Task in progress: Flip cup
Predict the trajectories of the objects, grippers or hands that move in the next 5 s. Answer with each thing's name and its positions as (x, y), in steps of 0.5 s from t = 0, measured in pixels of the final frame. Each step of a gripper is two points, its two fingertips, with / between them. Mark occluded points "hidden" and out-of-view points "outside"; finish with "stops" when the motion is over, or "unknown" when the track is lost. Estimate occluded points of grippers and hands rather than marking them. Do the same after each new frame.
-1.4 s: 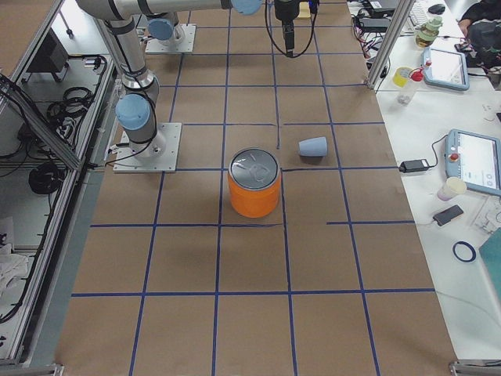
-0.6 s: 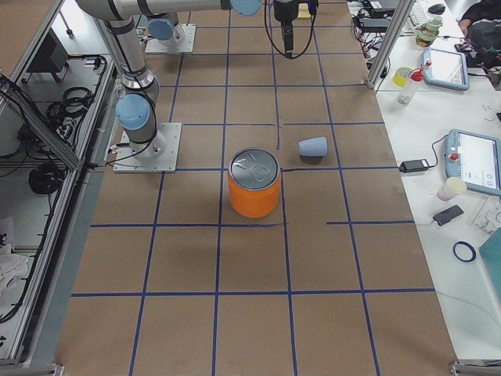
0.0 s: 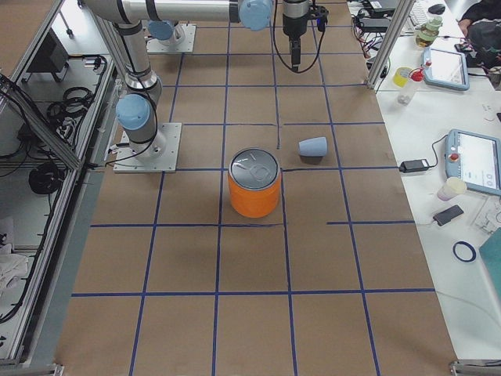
light blue cup: (313, 147) (313, 147) (313, 147) (312, 140) (310, 124) (308, 109) (300, 92) (293, 76) (290, 72) stops
left gripper: (295, 72)/(295, 66) (307, 106)/(307, 97) (320, 139)/(318, 128) (326, 147)/(323, 136) (326, 130)/(320, 121) (326, 112)/(317, 106) (314, 92)/(303, 88) (302, 73)/(288, 70) (299, 62)/(281, 60) (297, 53)/(276, 52) (296, 45)/(272, 44)

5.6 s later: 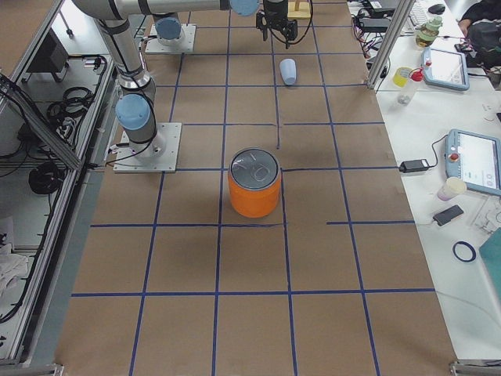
light blue cup: (288, 71) (288, 71) (288, 71) (288, 71) (288, 71) (288, 71) (289, 70) (291, 68) (294, 55) (296, 34) (299, 25)
left gripper: (287, 49)/(265, 41) (280, 50)/(266, 44) (273, 50)/(266, 47) (271, 51)/(269, 48) (275, 51)/(273, 48) stops
right gripper: outside outside outside (286, 55)/(285, 53) (288, 57)/(287, 60) (290, 59)/(288, 61) (292, 59)/(290, 61) (294, 58)/(292, 58) (297, 48)/(296, 46) (299, 30)/(297, 28) (301, 23)/(300, 20)

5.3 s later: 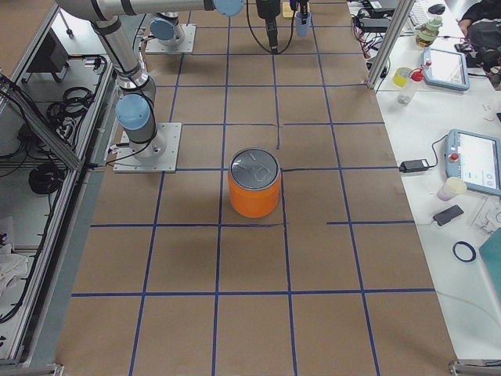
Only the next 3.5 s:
right gripper: (304, 23)/(303, 20) (303, 26)/(302, 22) (302, 28)/(302, 24) (299, 22)/(299, 19) (296, 14)/(295, 12) stops

